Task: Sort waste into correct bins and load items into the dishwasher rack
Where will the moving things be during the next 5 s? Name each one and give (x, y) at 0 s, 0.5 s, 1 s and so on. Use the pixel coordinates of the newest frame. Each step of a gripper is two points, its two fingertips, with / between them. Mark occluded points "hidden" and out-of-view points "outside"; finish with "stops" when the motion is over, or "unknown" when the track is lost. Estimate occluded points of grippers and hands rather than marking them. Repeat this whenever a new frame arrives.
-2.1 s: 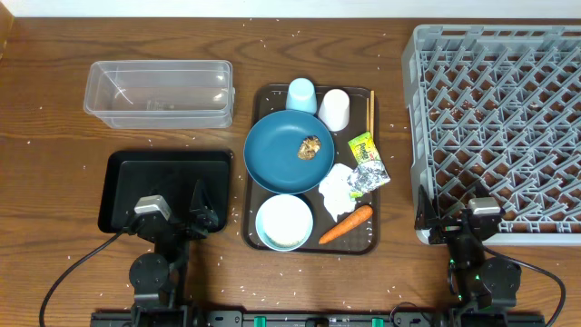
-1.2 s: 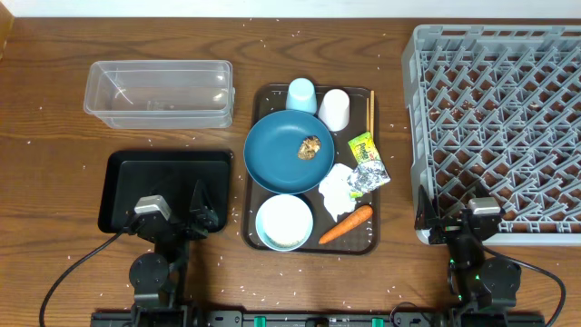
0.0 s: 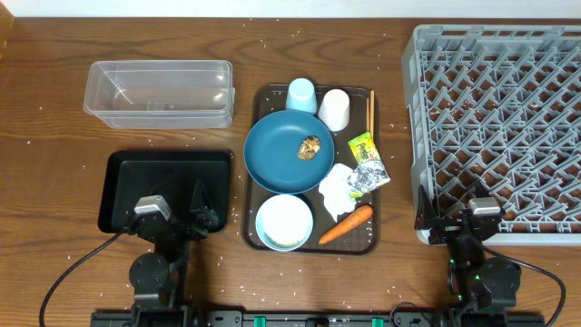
robot's left gripper: (158, 188)/(201, 182) (170, 186)/(210, 183) (242, 203)/(261, 221) (247, 223)/(264, 234) (191, 222)/(230, 214) (182, 203)/(226, 192) (248, 215)/(296, 215) (294, 210)/(340, 215) (300, 217)/(334, 220) (298, 215)/(332, 217) (295, 217)/(327, 220)

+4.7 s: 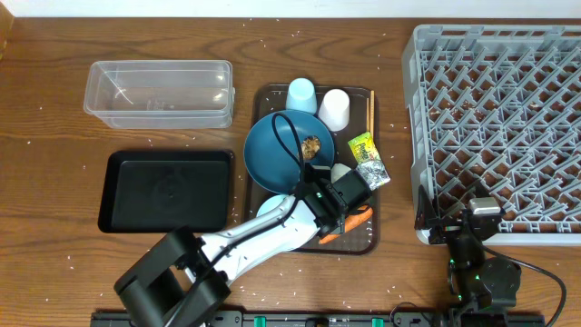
light blue bowl: (284, 223) (284, 223) (284, 223) (284, 223) (281, 219) (277, 215) (272, 211) (217, 180) (208, 175) (203, 174) (196, 172)
white rice: hidden hidden hidden hidden hidden hidden hidden (205, 180) (201, 182) (188, 194) (175, 207)
robot's left gripper: (298, 214)/(332, 216) (295, 217)/(327, 219) (296, 218)/(321, 220) (298, 220)/(316, 221) (303, 221)/(309, 221) (305, 219)/(306, 219) (304, 211)/(305, 211) (242, 161)/(243, 161) (224, 154)/(225, 154) (201, 158)/(201, 157) (194, 149)/(194, 148)

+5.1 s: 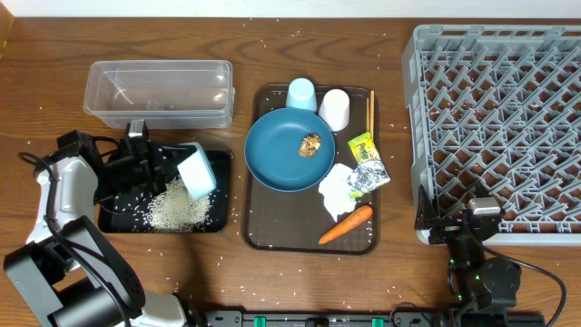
light blue bowl: (196, 171) (190, 171) (189, 171) (186, 171) (183, 171) (181, 171) (181, 169) (182, 167) (181, 169) (183, 175) (186, 173)
robot's left gripper: (193, 148)/(193, 148) (182, 147)/(182, 147) (179, 147)/(179, 146) (168, 142)/(168, 141) (172, 146)/(171, 146) (175, 155)/(175, 154) (169, 147)/(168, 147) (171, 148)/(171, 147) (172, 141)/(171, 140) (176, 146)/(175, 145) (176, 150)/(176, 149)

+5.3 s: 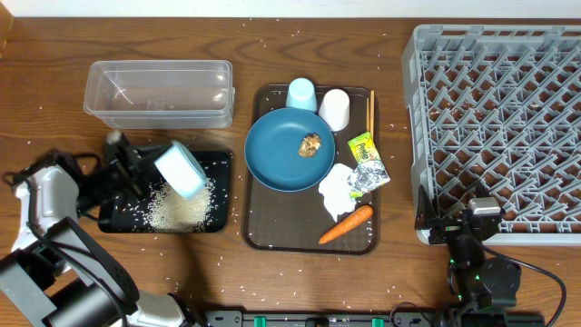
light blue bowl: (182, 170) (184, 164) (172, 186) hidden (209, 167) (241, 145) (202, 161) (177, 171) (196, 187) (226, 210) (251, 219)
robot's left gripper: (168, 142)/(167, 142) (180, 143)/(180, 143) (183, 170)/(184, 170) (159, 188)/(160, 187) (268, 176)/(269, 176) (208, 119)/(208, 119) (153, 152)/(152, 151) (169, 149)/(169, 148) (219, 172)/(220, 172) (258, 199)/(259, 199) (298, 218)/(299, 218)

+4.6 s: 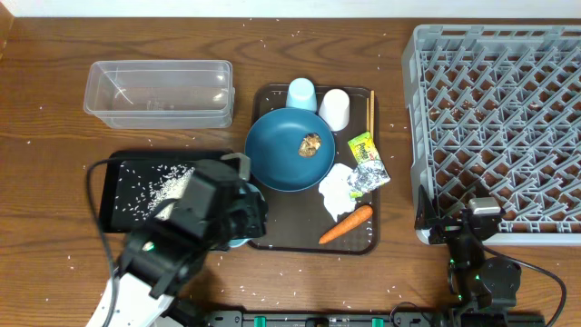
light blue bowl: (232, 214) (256, 220) (275, 225) (273, 222) (273, 221) (273, 221) (273, 221) (273, 221) (272, 222) (267, 226) (264, 235)
dark blue plate: (290, 149) (290, 149) (290, 149) (290, 149) (290, 149) (290, 149) (290, 149) (288, 148) (285, 147) (277, 151) (268, 159)
brown food scrap: (310, 144) (310, 144) (310, 144) (310, 144) (310, 144) hidden hidden hidden hidden (293, 145) (287, 145)
brown serving tray: (312, 169) (312, 169) (312, 169) (312, 169) (312, 169) (312, 169) (312, 169) (312, 169) (310, 169) (304, 170) (295, 175)
light blue cup: (301, 96) (301, 96) (301, 96) (301, 96) (301, 96) (301, 96) (301, 96) (301, 96) (301, 97) (294, 99) (281, 106)
white cup: (334, 110) (334, 110) (334, 110) (334, 110) (334, 110) (334, 110) (334, 110) (334, 110) (333, 109) (325, 110) (312, 114)
wooden chopsticks: (370, 127) (370, 127) (370, 127) (370, 127) (370, 127) (370, 127) (370, 127) (370, 127) (368, 127) (360, 126) (348, 128)
yellow-green foil wrapper: (368, 164) (368, 164) (368, 164) (368, 164) (368, 164) (368, 164) (368, 164) (367, 164) (364, 164) (358, 163) (349, 165)
crumpled white napkin: (337, 191) (337, 191) (337, 191) (337, 191) (337, 191) (337, 191) (337, 191) (336, 191) (333, 191) (327, 192) (319, 195)
carrot: (348, 223) (348, 223) (348, 223) (348, 223) (348, 223) (348, 223) (348, 223) (347, 223) (346, 223) (341, 223) (335, 227)
robot's left gripper: (266, 204)/(267, 204) (301, 222)/(302, 222) (306, 223)/(308, 223) (293, 226)/(305, 225) (297, 195)/(325, 196) (301, 175)/(335, 184) (314, 158)/(349, 168) (312, 168)/(337, 176) (303, 176)/(322, 183) (308, 180)/(313, 182) (309, 174)/(310, 175)

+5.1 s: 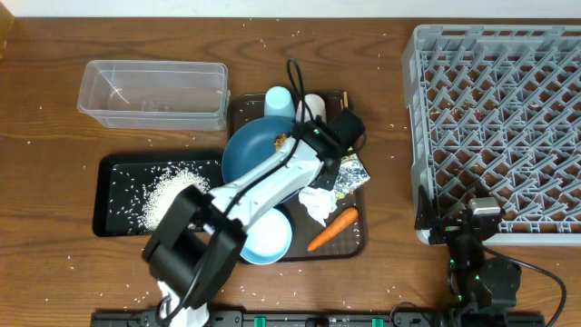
dark blue plate: (267, 160) (268, 154) (239, 154) (213, 160) (193, 171) (197, 178) (219, 169) (245, 161) (270, 159) (279, 156) (289, 159)
brown food scrap: (285, 144) hidden (231, 174) hidden (197, 209) hidden (208, 203) (208, 203) hidden hidden hidden
robot's left gripper: (310, 172)/(311, 172) (315, 158)/(316, 158) (269, 135)/(269, 135) (221, 140)/(221, 140) (181, 147)/(181, 146) (179, 150)/(179, 150) (232, 162)/(233, 162) (284, 160)/(285, 161) (308, 165)/(309, 166) (302, 166)/(311, 167) (304, 171)/(313, 173)

